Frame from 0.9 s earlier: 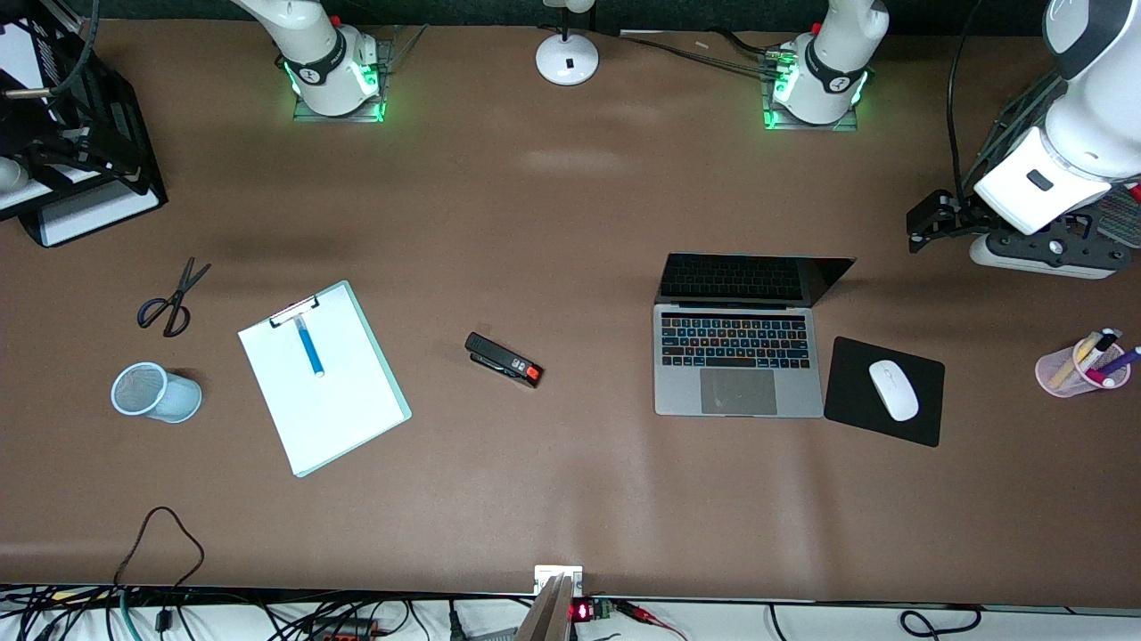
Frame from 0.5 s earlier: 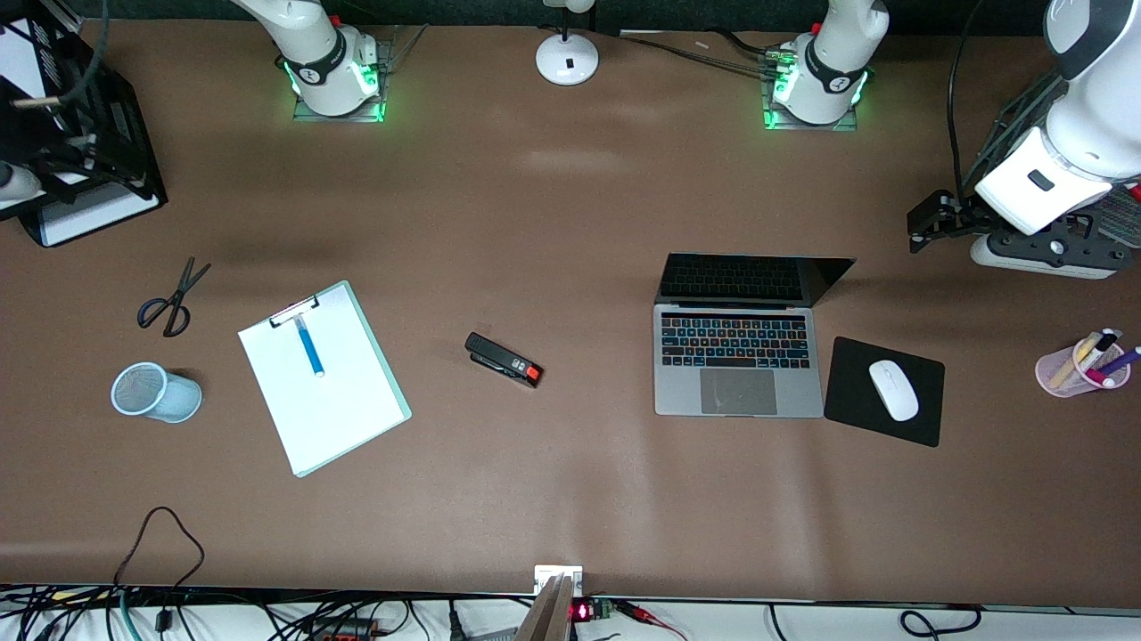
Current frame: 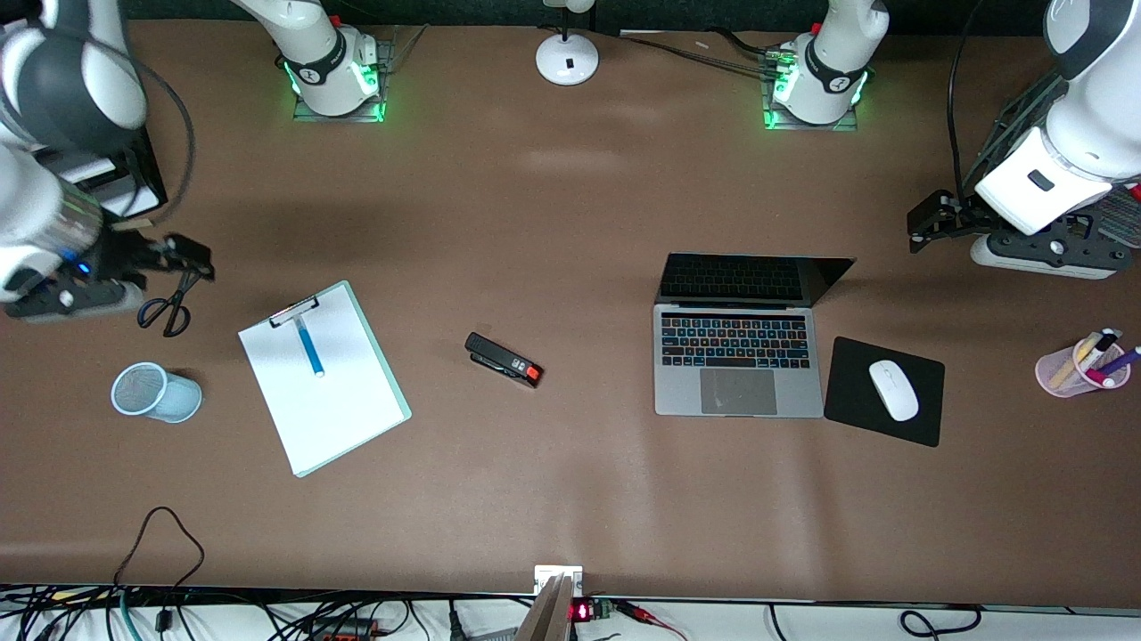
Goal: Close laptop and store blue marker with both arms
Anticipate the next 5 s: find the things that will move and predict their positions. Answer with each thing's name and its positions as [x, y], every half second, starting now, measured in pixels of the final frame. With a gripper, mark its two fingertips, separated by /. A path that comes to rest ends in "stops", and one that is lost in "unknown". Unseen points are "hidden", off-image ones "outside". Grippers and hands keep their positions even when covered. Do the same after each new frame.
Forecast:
blue marker: [308, 344] [308, 344] [308, 344] [308, 344] [308, 344] [308, 344] [308, 344] [306, 345] [284, 357] [230, 361] [181, 371]
robot's left gripper: [913, 247]/[986, 255] [914, 248]/[987, 256] [917, 250]/[989, 257] [914, 255]/[980, 262] [922, 246]/[938, 248] [891, 221]/[891, 221] [817, 213]/[817, 213] [762, 212]/[763, 212] [747, 264]/[748, 264] [756, 297]/[757, 297] [755, 335]/[756, 335]
robot's right gripper: [145, 282]/[207, 273] [189, 337]/[245, 320] [228, 357]/[277, 338] [260, 363]/[295, 344] [291, 366]/[316, 352] [298, 371]/[319, 358] [308, 372]/[324, 362] [312, 374]/[319, 369] [286, 382]/[294, 377] [231, 377]/[238, 369] [165, 379]/[171, 369]

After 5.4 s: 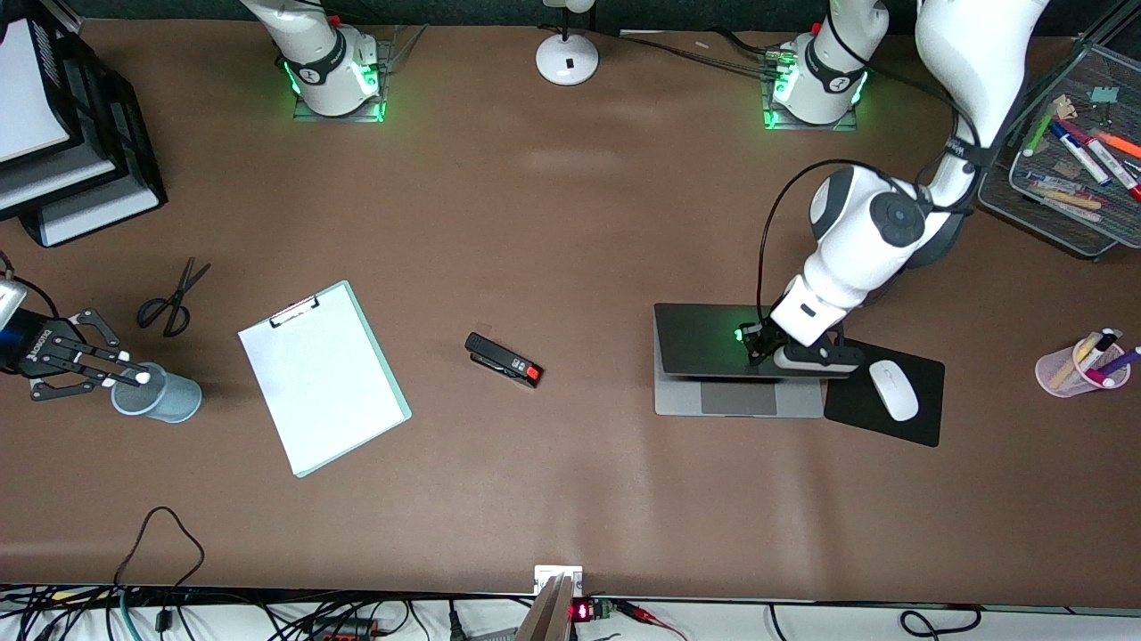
robot's left gripper: [752, 361]/[752, 361] [740, 382]/[741, 382] [734, 399]/[734, 399] [737, 404]/[737, 404] [760, 389]/[760, 389] [798, 347]/[799, 347] [826, 309]/[850, 310] [841, 281]/[910, 287] [904, 264]/[978, 269] [910, 247]/[983, 250] [909, 245]/[982, 248]
robot's right gripper: [145, 383]/[151, 373] [138, 385]/[143, 375] [139, 379]/[144, 370] [121, 390]/[139, 353] [114, 395]/[142, 340] [127, 372]/[177, 333] [148, 335]/[208, 322] [139, 283]/[204, 282] [130, 247]/[193, 248] [86, 228]/[155, 230] [69, 219]/[140, 221]

